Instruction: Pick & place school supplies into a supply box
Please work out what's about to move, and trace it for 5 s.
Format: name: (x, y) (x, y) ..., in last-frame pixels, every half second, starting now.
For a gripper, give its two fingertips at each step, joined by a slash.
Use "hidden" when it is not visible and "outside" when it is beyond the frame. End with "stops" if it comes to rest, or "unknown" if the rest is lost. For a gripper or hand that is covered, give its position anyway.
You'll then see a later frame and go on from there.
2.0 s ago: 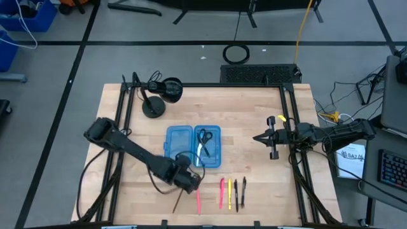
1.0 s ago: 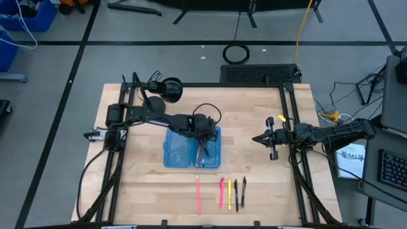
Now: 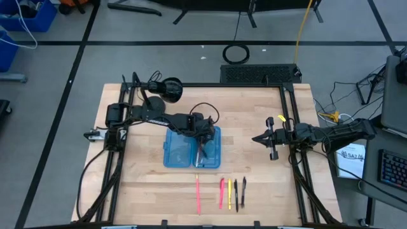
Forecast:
robot's left gripper: (201, 131)/(204, 132) (203, 127)/(208, 129) (204, 166)/(204, 169) (179, 156)/(179, 156) (170, 146)/(170, 146) (169, 143)/(169, 144) (169, 134)/(169, 135) (169, 135)/(169, 135) (170, 137)/(170, 139) stops
robot's right gripper: (251, 140)/(251, 140) (251, 140)/(251, 140) (251, 142)/(251, 142) (250, 142)/(250, 142) (250, 140)/(250, 140) (252, 127)/(252, 127) (243, 139)/(243, 139) (231, 191)/(231, 191) (238, 203)/(238, 203) (242, 197)/(245, 196) (242, 196)/(248, 195)

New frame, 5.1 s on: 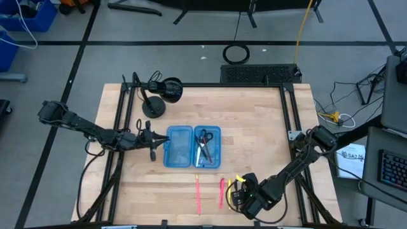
black and grey pen: hidden hidden hidden hidden (223, 167) (216, 159) (207, 151) stops
robot's left gripper: (169, 138)/(170, 139) (169, 138)/(170, 139) (169, 138)/(170, 139) (170, 139)/(170, 141) (170, 141)/(170, 143) (170, 141)/(170, 142) (170, 141)/(170, 142) (170, 140)/(170, 142) (170, 140)/(170, 142) (170, 141)/(170, 143) (170, 146)/(170, 148)
robot's right gripper: (241, 196)/(247, 195) (248, 197)/(254, 196) (257, 201)/(261, 199) (254, 199)/(254, 199) (231, 180)/(231, 180) (212, 149)/(212, 149) (210, 146)/(211, 145) (211, 145)/(212, 144) (210, 148)/(212, 148) (206, 145)/(210, 144) (212, 135)/(214, 133)

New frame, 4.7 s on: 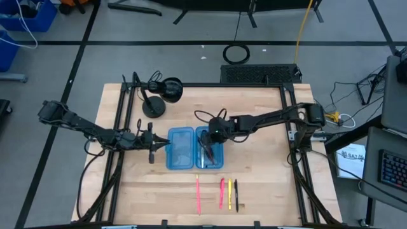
robot's left gripper: (170, 141)/(170, 143) (169, 151)/(169, 153) (170, 151)/(169, 153) (169, 152)/(169, 154) (173, 147)/(172, 149) (188, 159)/(188, 159) (193, 177)/(193, 177) (192, 175)/(193, 175) (193, 176)/(197, 178) (192, 173)/(200, 177) (193, 173)/(201, 177)
robot's right gripper: (205, 141)/(209, 140) (221, 138)/(222, 136) (246, 129)/(246, 129) (256, 135)/(256, 135) (252, 142)/(252, 142) stops

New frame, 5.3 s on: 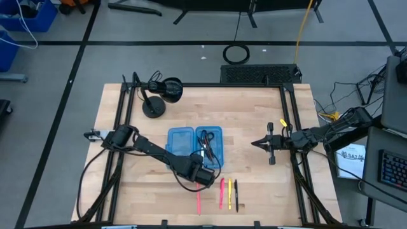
pink pencil: (198, 195) (191, 193) (190, 190) (192, 180) (202, 149) (205, 147) (204, 147) stops
robot's left gripper: (193, 175)/(200, 178) (195, 177)/(197, 178) (197, 180)/(197, 180) (201, 160)/(202, 161) (205, 128)/(205, 128) (207, 130)/(207, 130) (205, 131)/(206, 131) (202, 131)/(205, 133) (203, 121)/(207, 124) (169, 111)/(172, 113) (170, 136)/(170, 136)

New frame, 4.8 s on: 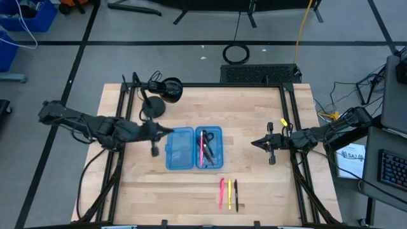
robot's left gripper: (175, 129)/(175, 130) (169, 138)/(169, 138) (168, 133)/(168, 133) (167, 124)/(167, 125) (166, 122)/(167, 123) (166, 123)/(167, 124) stops
robot's right gripper: (251, 143)/(251, 143) (251, 143)/(251, 143) (253, 129)/(253, 129) (248, 126)/(248, 126) (229, 153)/(229, 153) (232, 199)/(232, 199) (231, 201)/(234, 200) (236, 198)/(243, 196) (239, 197)/(243, 196) (243, 199)/(244, 198) (234, 180)/(235, 180)

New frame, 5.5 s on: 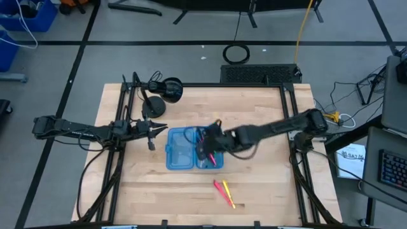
black pen: (203, 141) (206, 143) (209, 144) (212, 145) stops
robot's left gripper: (167, 125)/(168, 126) (167, 125)/(168, 127) (167, 125)/(168, 127) (167, 125)/(168, 127) (167, 126)/(168, 127) (167, 125)/(168, 127) (167, 125)/(168, 127) (171, 147)/(171, 148) (196, 164)/(196, 165) (221, 184)/(221, 184) (224, 190)/(224, 190)
robot's right gripper: (203, 145)/(204, 145) (205, 147)/(206, 147) (209, 150)/(210, 150) (209, 150)/(212, 149) (208, 141)/(212, 140) (216, 142)/(217, 142) (224, 150)/(224, 150) (234, 144)/(234, 144) (246, 146)/(246, 146) (251, 147)/(251, 147) (251, 147)/(251, 147)

